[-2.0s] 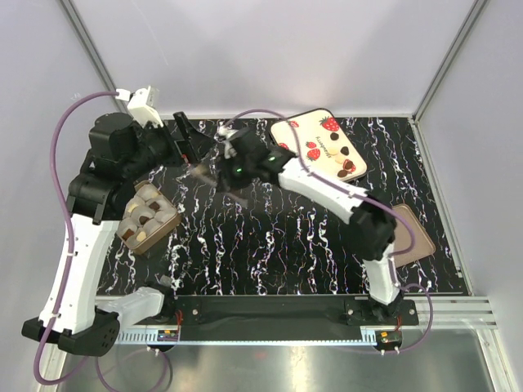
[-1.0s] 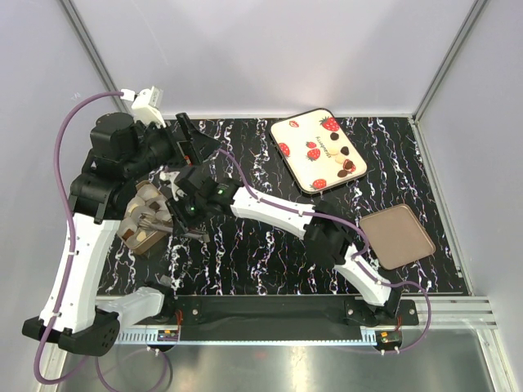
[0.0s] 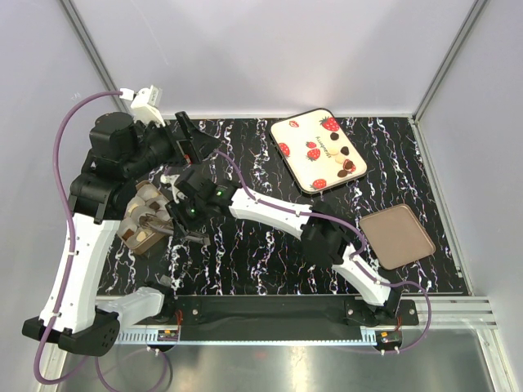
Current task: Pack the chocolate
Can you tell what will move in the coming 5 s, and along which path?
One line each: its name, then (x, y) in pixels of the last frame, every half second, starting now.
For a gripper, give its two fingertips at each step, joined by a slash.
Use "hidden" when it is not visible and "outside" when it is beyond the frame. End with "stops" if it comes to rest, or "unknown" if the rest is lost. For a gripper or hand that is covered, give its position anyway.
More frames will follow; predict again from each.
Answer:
metal tongs: (172, 229) (179, 224) (224, 191) (305, 151) (339, 155) (339, 158) (338, 161) (305, 173) (261, 188) (228, 200) (233, 191)
white chocolate piece: (143, 220) (146, 225) (150, 231) stops
white chocolate piece: (333, 152) (333, 152) (333, 152) hidden hidden hidden hidden hidden hidden (224, 171) (229, 158)
robot's left gripper: (194, 142)/(220, 140) (194, 142)/(219, 140) (182, 140)/(209, 138) (180, 174)/(208, 170) (179, 174)/(207, 170) (181, 174)/(209, 169) (182, 172)/(209, 168) (180, 163)/(208, 159) (163, 156)/(194, 151) (123, 152)/(158, 143) (132, 157)/(166, 148)
robot's right gripper: (177, 237)/(184, 232) (177, 235)/(185, 230) (210, 194)/(218, 189) (311, 150)/(322, 150) (336, 162)/(347, 164) (335, 170)/(346, 171) (333, 169)/(342, 170) (331, 168)/(338, 169) (289, 169)/(295, 169) (214, 214)/(218, 212) (231, 186)/(236, 183)

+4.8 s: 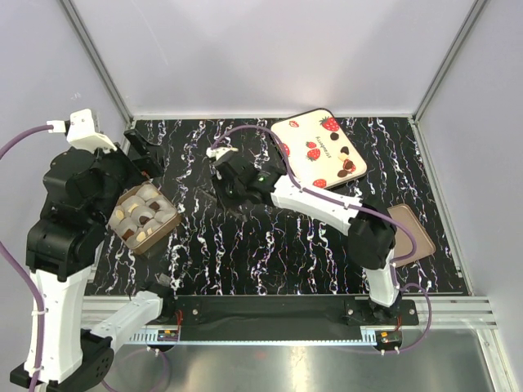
metal tongs: (221, 203) (245, 180) (246, 181) (248, 179) (249, 179) (250, 178) (235, 173) (194, 219) (193, 227) (190, 228) (189, 228)
white chocolate piece: hidden (229, 158) (234, 155) (234, 154) (234, 155) (234, 155) (215, 154) (163, 203) (164, 214) stops
robot's left gripper: (127, 155)/(162, 146) (137, 160)/(171, 151) (139, 159)/(173, 151) (140, 159)/(174, 151) (140, 159)/(174, 151) (140, 157)/(173, 149) (134, 155)/(168, 146) (129, 154)/(164, 145) stops
robot's right gripper: (221, 205)/(225, 202) (249, 175)/(255, 172) (248, 176)/(256, 173) (250, 180)/(258, 177) (248, 177)/(256, 174) (249, 178)/(255, 176) (237, 177)/(243, 175) (197, 223)/(203, 220) (195, 231)/(201, 228) stops

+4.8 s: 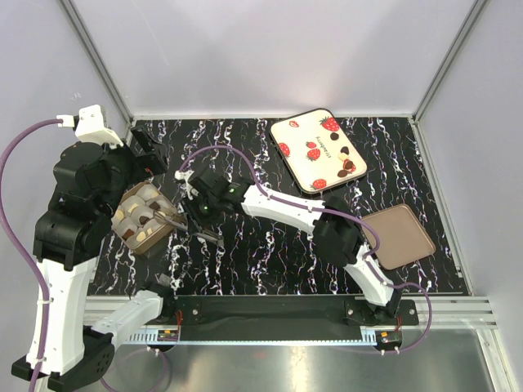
metal tongs: (189, 228) (189, 228) (189, 226) (207, 205) (253, 205) (270, 220) (272, 227) stops
robot's left gripper: (129, 154)/(164, 145) (129, 154)/(164, 145) (129, 154)/(164, 145) (130, 140)/(165, 132) (167, 167)/(198, 161) (181, 179)/(209, 173) (180, 179)/(208, 172) (181, 179)/(208, 172) (188, 189)/(214, 183) (192, 189)/(218, 184) (192, 190)/(218, 185)
robot's right gripper: (191, 232)/(197, 228) (191, 232)/(198, 227) (190, 231)/(198, 226) (194, 211)/(200, 207) (261, 203)/(269, 201) (268, 218)/(281, 218) (265, 220)/(282, 222) (264, 219)/(290, 221) (343, 178)/(353, 185) (375, 207)/(379, 213) (377, 211)/(380, 216)

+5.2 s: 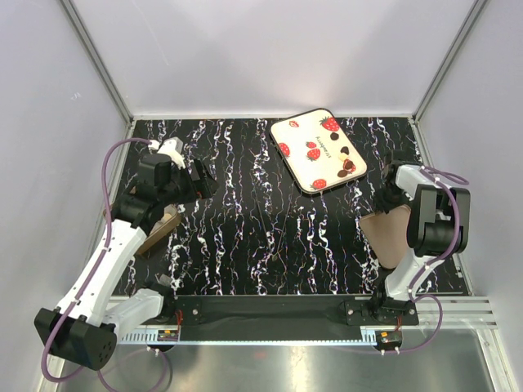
rose-gold square lid: (397, 236) (389, 213) (301, 146) (289, 131) (286, 132) (285, 126) (278, 131) (277, 142) (277, 151) (275, 149) (281, 140)
robot's left gripper: (193, 190)/(218, 185) (199, 178)/(224, 177) (235, 158)/(245, 163) (256, 138)/(256, 142) (290, 136)/(279, 136) (277, 133)/(270, 128) (268, 130)/(265, 127) (269, 137)/(269, 136) (270, 147)/(269, 145) (247, 149)/(251, 141) (160, 189)/(171, 168)
robot's right gripper: (379, 213)/(379, 214) (374, 187)/(374, 187) (300, 140)/(300, 140) (298, 131)/(298, 131) (293, 137)/(293, 137) (299, 129)/(299, 129) (306, 128)/(306, 128) (304, 141)/(306, 144) (300, 156)/(300, 158) (298, 151)/(298, 151) (304, 142)/(304, 143)

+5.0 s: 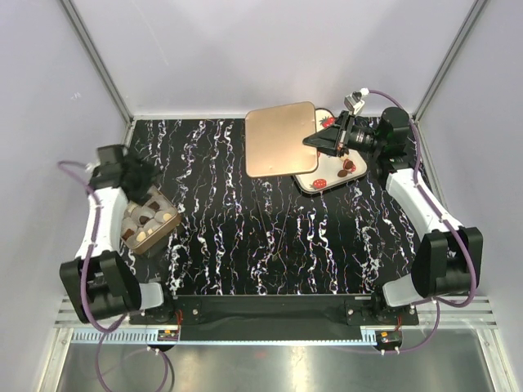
white chocolate piece: (150, 231) (150, 231) (150, 231) (149, 230) (149, 225) (161, 217) (175, 217) (180, 219) hidden hidden hidden
white chocolate piece: (167, 217) (167, 217) (167, 217) (166, 216) (163, 208) (174, 200) (190, 202) (196, 205) hidden hidden hidden
rose-gold square lid: (281, 140) (283, 143) (284, 148) (285, 150) (285, 151) (285, 152) (280, 156) (236, 163) (192, 183) (171, 199) (170, 198)
square tin box of chocolates: (145, 217) (145, 217) (145, 217) (144, 217) (141, 212) (153, 206) (168, 204) stops
robot's left gripper: (152, 194)/(162, 173) (115, 229)/(119, 218) (110, 241)/(115, 231) (113, 241)/(118, 233) (119, 235)/(120, 234) (134, 226)/(134, 226) (146, 223)/(146, 223) (141, 228)/(155, 216) (100, 208)/(115, 184) (108, 209)/(122, 186) (120, 205)/(132, 185)
robot's right gripper: (304, 142)/(304, 143) (306, 146)/(306, 146) (306, 150)/(306, 151) (307, 152)/(307, 153) (307, 153)/(307, 154) (307, 153)/(307, 153) (300, 156)/(300, 156) (256, 160)/(257, 161) (204, 174)/(204, 174) (189, 192)/(189, 192) (186, 187)/(187, 188)

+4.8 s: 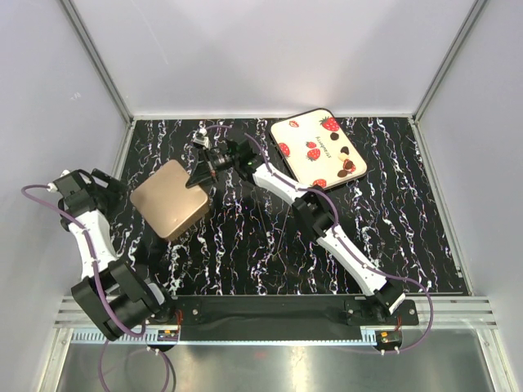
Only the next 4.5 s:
rose-gold square lid: (169, 199) (171, 196) (172, 193) (175, 184) (173, 178) (165, 176) (169, 162) (172, 157) (171, 163) (163, 179)
robot's left gripper: (115, 209)/(127, 187) (128, 209)/(140, 189) (143, 200)/(149, 187) (148, 182)/(149, 180) (146, 173)/(146, 170) (140, 167)/(140, 166) (143, 153)/(143, 152) (146, 150)/(146, 149) (140, 173)/(144, 161) (120, 201)/(125, 183)
robot's right gripper: (187, 188)/(187, 189) (188, 185)/(188, 186) (189, 182)/(189, 183) (199, 180)/(199, 182) (204, 161)/(206, 172) (212, 157)/(214, 168) (209, 161)/(212, 173) (207, 160)/(207, 162) (207, 161)/(207, 162) (198, 171)/(198, 172)

